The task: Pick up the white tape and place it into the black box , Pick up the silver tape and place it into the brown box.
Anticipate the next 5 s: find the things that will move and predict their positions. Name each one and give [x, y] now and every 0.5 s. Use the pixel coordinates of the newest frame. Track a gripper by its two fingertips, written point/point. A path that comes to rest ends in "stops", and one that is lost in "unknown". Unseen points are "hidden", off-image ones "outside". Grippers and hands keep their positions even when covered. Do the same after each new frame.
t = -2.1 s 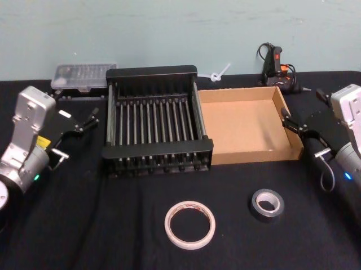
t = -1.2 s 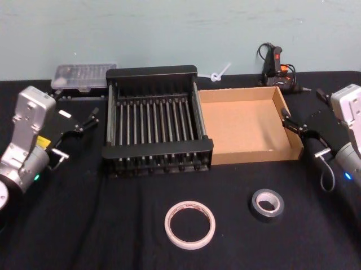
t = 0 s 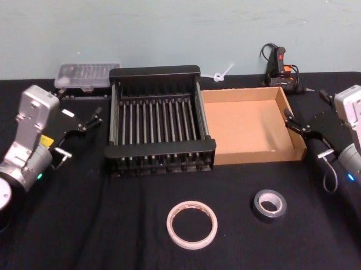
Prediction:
robot's right gripper: [286, 109]/[319, 93] [285, 110]/[318, 94] [277, 120]/[310, 105] [274, 149]/[306, 133] [277, 179]/[307, 161] [273, 190]/[301, 173] [269, 195]/[297, 178] [265, 195]/[292, 178] [265, 197]/[291, 179] [267, 194]/[288, 181] [274, 190]/[283, 185]

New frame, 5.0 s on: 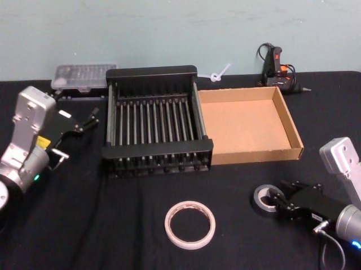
silver tape roll: [268, 201] [270, 200] [274, 185] [277, 155] [272, 133] [263, 121] [253, 108] [249, 120] stops
robot's right gripper: [274, 191]/[283, 185] [277, 189]/[281, 187] [279, 177]/[283, 174] [283, 142]/[288, 139] [278, 111]/[283, 108] [265, 91]/[270, 89] [257, 97]/[261, 95] [255, 97]/[263, 93] [248, 100]/[269, 90] [246, 102]/[272, 89] [247, 102]/[273, 89]

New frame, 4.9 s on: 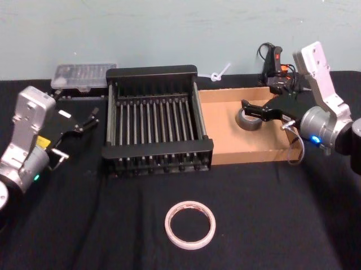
robot's right gripper: [247, 102]/[273, 89] [249, 113]/[275, 95] [251, 142]/[276, 120] [232, 177]/[254, 153] [204, 197]/[222, 169] [191, 209]/[206, 179] [190, 214]/[204, 184] [189, 218]/[203, 189] [189, 219]/[203, 190] [190, 215]/[204, 186] [190, 218]/[204, 189]

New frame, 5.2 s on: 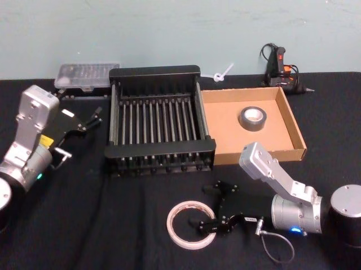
white tape roll: [192, 225] [191, 225] [191, 225] [192, 225] [195, 225] [195, 218] [196, 193] [192, 152] [185, 122] [177, 106] [171, 106]
robot's right gripper: [191, 219]/[204, 190] [191, 218]/[204, 189] [192, 214]/[202, 193] [197, 207]/[200, 200] [198, 205]/[200, 202] [199, 197]/[200, 193] [200, 170]/[202, 167] [199, 130]/[201, 127] [193, 97]/[195, 94] [183, 90]/[186, 87] [178, 90]/[181, 88]

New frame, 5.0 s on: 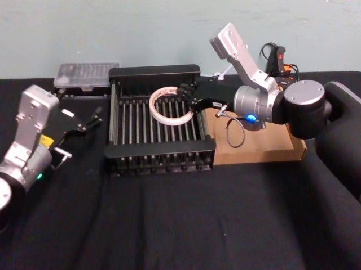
white tape roll: [171, 106] [174, 129] stops
robot's right gripper: [178, 90]/[181, 88] [175, 93]/[182, 85] [170, 98]/[187, 81] [168, 99]/[189, 79] [178, 89]/[200, 69] [226, 82]/[254, 66] [257, 101]/[288, 89] [260, 107]/[290, 96] stops

